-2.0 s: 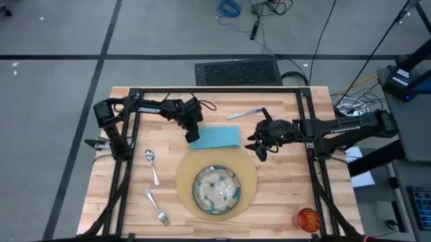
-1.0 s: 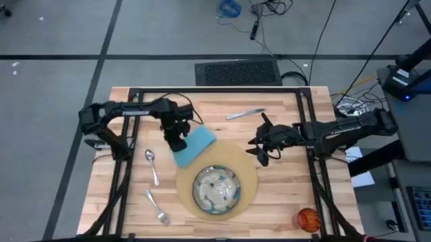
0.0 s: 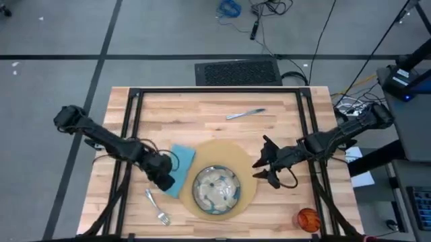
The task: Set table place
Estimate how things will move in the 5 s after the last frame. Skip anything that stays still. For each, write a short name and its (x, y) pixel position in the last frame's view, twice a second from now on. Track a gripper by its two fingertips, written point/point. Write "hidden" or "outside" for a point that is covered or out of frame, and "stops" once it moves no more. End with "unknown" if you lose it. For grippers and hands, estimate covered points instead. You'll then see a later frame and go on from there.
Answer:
folded blue napkin: (178, 171) (176, 181) (174, 186) (174, 186) (174, 187) (174, 187) (174, 188) (174, 188) (174, 184) (174, 179) (173, 178)
silver fork: (158, 208) (158, 208) (158, 208) (158, 208) (158, 208) (158, 208) (158, 208) (158, 208) (158, 208) hidden (158, 190)
left gripper: (166, 181)/(168, 179) (166, 194)/(168, 192) (166, 200)/(167, 197) (164, 202)/(167, 196) (157, 205)/(163, 198) (150, 208)/(160, 201) (148, 209)/(159, 202) (151, 208)/(159, 203) (152, 207)/(157, 204) (154, 203)/(156, 201) (168, 194)/(169, 191)

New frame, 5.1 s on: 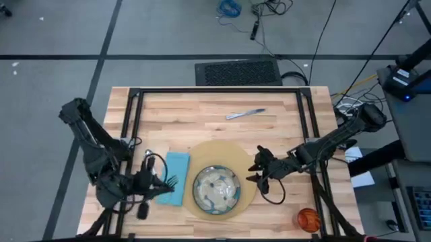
silver fork: (162, 188) (181, 170) (185, 155) (165, 142) (165, 146) (167, 157) hidden hidden hidden (173, 179) (174, 180)
left gripper: (173, 191)/(174, 188) (187, 173)/(187, 171) (188, 158)/(188, 156) (167, 146)/(167, 144) (165, 149)/(164, 147) (168, 158)/(167, 156) (171, 168)/(170, 166) (173, 174)/(172, 172) (176, 175)/(174, 173) (181, 176)/(175, 172) (183, 178)/(172, 170)
right gripper: (248, 169)/(246, 178) (232, 166)/(234, 176) (221, 163)/(224, 173) (221, 162)/(221, 171) (220, 163)/(221, 172) (221, 166)/(222, 176) (223, 171)/(225, 181) (225, 176)/(228, 186) (227, 179)/(230, 190) stops

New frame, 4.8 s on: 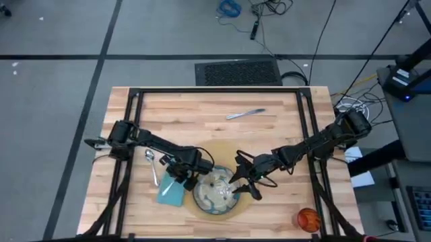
left gripper: (183, 177)/(172, 170) (182, 179)/(170, 169) (178, 182)/(170, 171) (174, 180)/(170, 168) (175, 183)/(171, 171) (176, 185)/(172, 174) (176, 183)/(173, 176) (176, 181)/(173, 176) (176, 180)/(174, 177) (176, 178)/(174, 176) (177, 175)/(175, 173)

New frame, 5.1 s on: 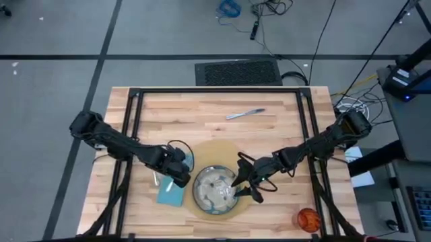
left gripper: (177, 174)/(175, 172) (178, 174)/(176, 172) (178, 174)/(176, 172) (177, 173)/(174, 171) (175, 173)/(173, 171) (175, 173)/(172, 171) (175, 174)/(171, 171) (177, 175)/(171, 171) (179, 175)/(170, 168) (181, 173)/(174, 164) (184, 171)/(181, 159)
right gripper: (231, 186)/(234, 196) (231, 186)/(234, 196) (231, 186)/(234, 196) (231, 186)/(234, 196) (231, 186)/(234, 196) (232, 189)/(236, 199) (234, 192)/(238, 202) (234, 192)/(238, 202) (234, 192)/(237, 201) (233, 185)/(235, 194) (230, 169)/(230, 179)

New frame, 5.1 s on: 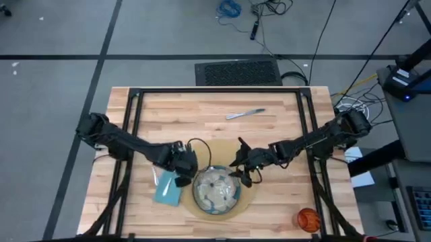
left gripper: (185, 171)/(182, 158) (187, 161)/(187, 150) (189, 163)/(189, 152) (191, 165)/(191, 158) (191, 165)/(191, 161) (191, 165)/(191, 162) (194, 164)/(194, 158) (189, 157)/(190, 146) (168, 150)/(171, 138) (153, 159)/(161, 150) (149, 162)/(160, 157)
right gripper: (229, 165)/(228, 175) (231, 158)/(231, 167) (234, 142)/(233, 152) (234, 143)/(233, 153) (235, 146)/(234, 154) (236, 150)/(235, 157) (236, 149)/(235, 157) (237, 147)/(236, 155) (239, 143)/(237, 152) (243, 146)/(241, 154) (247, 151)/(245, 160)

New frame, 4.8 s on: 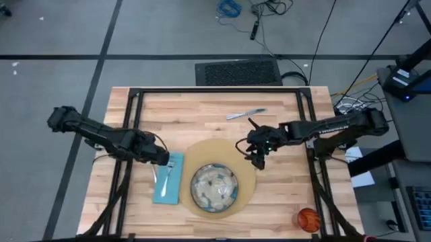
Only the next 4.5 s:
silver spoon: (153, 167) (153, 167) (153, 167) (153, 166) (153, 166) (163, 152) (198, 147) (222, 146) (232, 139) (242, 133)
left gripper: (150, 161)/(160, 155) (148, 165)/(159, 160) (149, 165)/(157, 162) (150, 164)/(156, 162) (152, 163)/(155, 162) (162, 154)/(164, 152) (197, 151)/(198, 148) (223, 147)/(223, 144) (234, 136)/(233, 134) (244, 126)/(244, 123)
right gripper: (246, 149)/(244, 158) (247, 153)/(245, 162) (248, 156)/(246, 165) (248, 157)/(246, 166) (248, 157)/(246, 166) (251, 154)/(250, 163) (265, 141)/(264, 152) (267, 132)/(265, 143) (257, 129)/(253, 139) (247, 126)/(241, 134)

